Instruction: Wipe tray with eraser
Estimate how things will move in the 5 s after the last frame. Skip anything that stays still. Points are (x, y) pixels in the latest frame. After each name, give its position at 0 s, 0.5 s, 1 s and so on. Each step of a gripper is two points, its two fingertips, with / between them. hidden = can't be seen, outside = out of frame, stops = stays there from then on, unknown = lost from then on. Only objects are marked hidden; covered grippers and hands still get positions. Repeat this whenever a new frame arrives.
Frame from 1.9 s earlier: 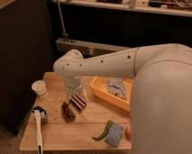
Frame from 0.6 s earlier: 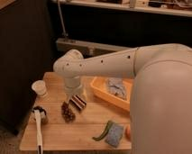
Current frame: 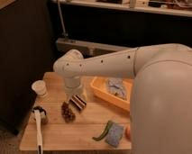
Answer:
striped eraser: (78, 103) (78, 103) (78, 103) (78, 103) (78, 103) (78, 103) (78, 103) (78, 103) (77, 100) (83, 84) (99, 74)
robot's right gripper: (67, 101)/(85, 99) (67, 101)/(85, 99) (71, 99)/(87, 91) (75, 96)/(89, 87) (74, 101)/(87, 92) (74, 103)/(86, 95) (73, 105)/(85, 97) (73, 107)/(82, 100) (76, 102)/(78, 101) (82, 85)/(83, 84) (100, 74)/(101, 74)

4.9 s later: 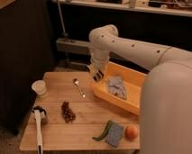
striped eraser: (96, 73) (114, 81) (122, 87) (123, 94) (122, 93) (121, 91) (121, 90) (124, 90) (126, 89) (128, 87) (125, 84)
robot's right gripper: (95, 74)/(96, 73) (115, 80)/(117, 80) (124, 92)/(126, 91) (124, 95)/(125, 95) (123, 94)/(124, 94) (120, 89)/(122, 89) (121, 90)/(122, 90) (122, 89)/(123, 89) (126, 90)/(127, 90) (127, 87)/(128, 87) (128, 84)/(129, 83)

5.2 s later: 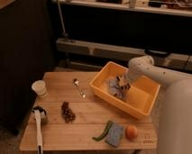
striped eraser: (123, 83) (116, 86) (127, 88) (135, 88) (127, 85) (119, 85) (120, 89) (134, 92) (137, 89) (132, 88) (124, 88)
robot's right gripper: (123, 83)/(124, 83) (116, 87)/(117, 87) (125, 89)/(126, 89) (137, 88)/(139, 88) (132, 86)/(133, 86) (118, 85)/(119, 85) (120, 89)/(121, 89) (136, 93)/(137, 93) (139, 90)/(140, 90) (126, 87)/(127, 87) (117, 85)/(118, 85)

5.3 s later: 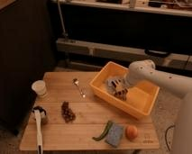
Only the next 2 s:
striped eraser: (120, 87) (135, 94) (139, 92) (126, 88) (114, 84)
robot's right gripper: (120, 88)/(121, 88) (136, 94)/(137, 94) (139, 92)/(140, 92) (125, 87)/(126, 87) (115, 85)/(116, 85)

